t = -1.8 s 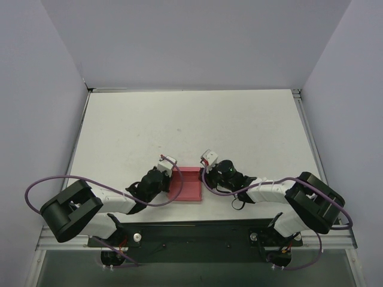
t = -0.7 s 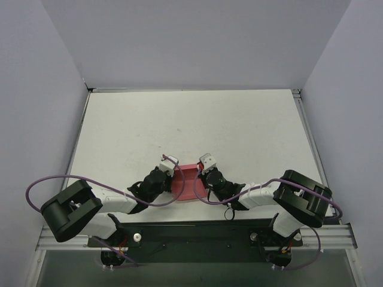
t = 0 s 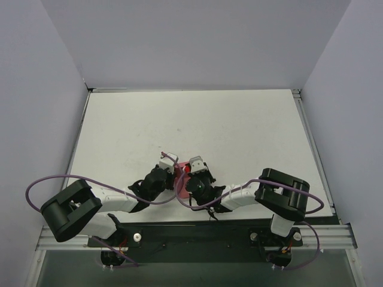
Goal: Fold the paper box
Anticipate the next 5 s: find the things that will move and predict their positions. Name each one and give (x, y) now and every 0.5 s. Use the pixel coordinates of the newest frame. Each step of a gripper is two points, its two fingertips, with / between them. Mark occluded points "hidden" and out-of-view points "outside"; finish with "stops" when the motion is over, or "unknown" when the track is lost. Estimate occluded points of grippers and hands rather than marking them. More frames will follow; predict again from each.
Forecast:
robot's left gripper: (175, 173)/(176, 174) (176, 172)/(177, 173) (176, 173)/(178, 173) (176, 174)/(177, 174) (176, 174)/(177, 175) (175, 174)/(176, 174) (175, 173)/(176, 174) (176, 173)/(177, 173) (176, 174)/(178, 175) (176, 168)/(178, 168) (171, 166)/(183, 170)
robot's right gripper: (202, 165)/(205, 164) (203, 166)/(207, 166) (198, 176)/(213, 170) (208, 184)/(219, 179) (204, 181)/(211, 177) (201, 177)/(206, 174) (202, 171)/(205, 169) (203, 163)/(206, 162) (203, 162)/(206, 162) (195, 177)/(209, 170) (204, 176)/(221, 171)

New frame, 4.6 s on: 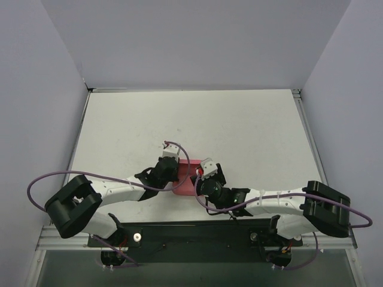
robot's left gripper: (175, 167)/(178, 168) (171, 165)/(185, 170) (164, 167)/(178, 171) (165, 168)/(174, 172) (168, 168)/(175, 171) (171, 166)/(177, 170) (168, 161)/(181, 167) (163, 165)/(177, 165) (171, 164)/(183, 162) (174, 160)/(186, 158) (169, 145)/(181, 145)
robot's right gripper: (197, 179)/(211, 172) (206, 175)/(222, 170) (207, 172)/(218, 167) (204, 169)/(214, 163) (201, 163)/(209, 157) (198, 162)/(206, 156) (199, 162)/(211, 153) (197, 149)/(210, 145) (191, 155)/(203, 152) (194, 167)/(205, 164) (200, 166)/(214, 159)

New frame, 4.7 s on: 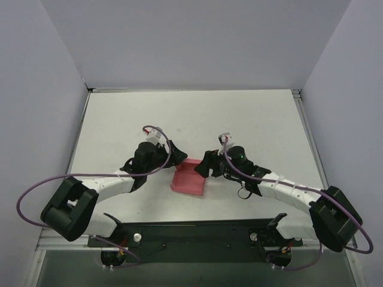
robot's left gripper: (175, 156)/(186, 154) (166, 146)/(179, 148) (163, 161)/(175, 165) (170, 160)/(179, 166) (177, 161)/(181, 164) (183, 163)/(184, 164) (184, 160)/(184, 161) (182, 157)/(183, 158) (180, 161)/(182, 162) (171, 162)/(184, 170) (166, 160)/(180, 163)
robot's right gripper: (195, 168)/(206, 165) (198, 166)/(210, 156) (196, 169)/(205, 158) (196, 167)/(202, 160) (196, 167)/(202, 160) (195, 168)/(201, 161) (195, 168)/(200, 162) (194, 168)/(198, 163) (192, 171)/(203, 161) (199, 171)/(212, 162) (205, 171)/(219, 173)

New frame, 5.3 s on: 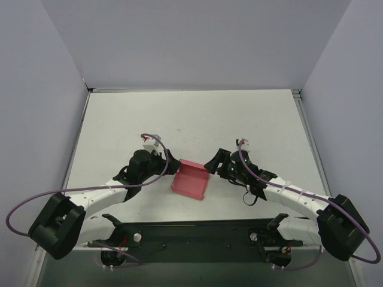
robot's left gripper: (168, 161)/(181, 162) (173, 158)/(184, 159) (175, 159)/(183, 159) (176, 159)/(183, 159) (177, 158)/(183, 159) (177, 158)/(183, 159) (176, 158)/(182, 159) (176, 158)/(182, 159) (176, 159)/(181, 160) (177, 161)/(182, 162) (180, 162)/(185, 164)
robot's right gripper: (205, 166)/(217, 169) (206, 165)/(216, 168) (208, 165)/(217, 169) (207, 168)/(215, 170) (208, 168)/(215, 170) (208, 178)/(218, 176) (205, 175)/(212, 172) (203, 172)/(208, 169) (201, 168)/(205, 166) (201, 163)/(203, 162) (203, 160)/(206, 158)

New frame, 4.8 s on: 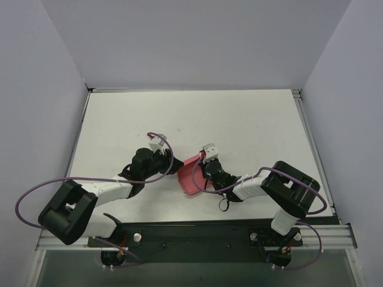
pink paper box: (195, 174) (198, 174) (198, 175) (198, 176) (198, 176) (198, 176) (196, 174) (190, 168) (185, 162) stops
robot's left gripper: (178, 162)/(183, 163) (182, 164)/(187, 165) (181, 163)/(188, 165) (175, 156)/(187, 159) (184, 156)/(196, 166) (190, 157)/(201, 169) (182, 156)/(188, 160) (170, 166)/(175, 167) (172, 169)/(177, 168) stops
robot's right gripper: (202, 161)/(205, 159) (205, 158)/(208, 158) (204, 160)/(207, 159) (203, 166)/(217, 161) (213, 167)/(229, 163) (220, 166)/(235, 164) (221, 167)/(236, 165) (217, 170)/(232, 168) (198, 165)/(211, 164) (190, 164)/(203, 163) (196, 166)/(200, 166)

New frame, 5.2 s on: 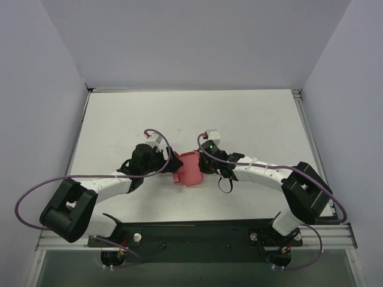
pink paper box: (188, 168) (192, 166) (193, 169) (195, 167) stops
robot's left gripper: (169, 162)/(182, 162) (160, 150)/(175, 152) (156, 161)/(171, 163) (167, 163)/(181, 170) (178, 154)/(189, 161) (182, 151)/(190, 157) (185, 152)/(190, 155) (187, 152)/(188, 153) (188, 153)/(188, 153) (188, 155)/(188, 155) (187, 159)/(187, 159)
robot's right gripper: (199, 165)/(202, 165) (204, 155)/(206, 153) (195, 162)/(202, 150) (205, 161)/(218, 153) (213, 177)/(225, 174) (209, 171)/(219, 169) (209, 168)/(216, 167) (212, 166)/(215, 165) stops

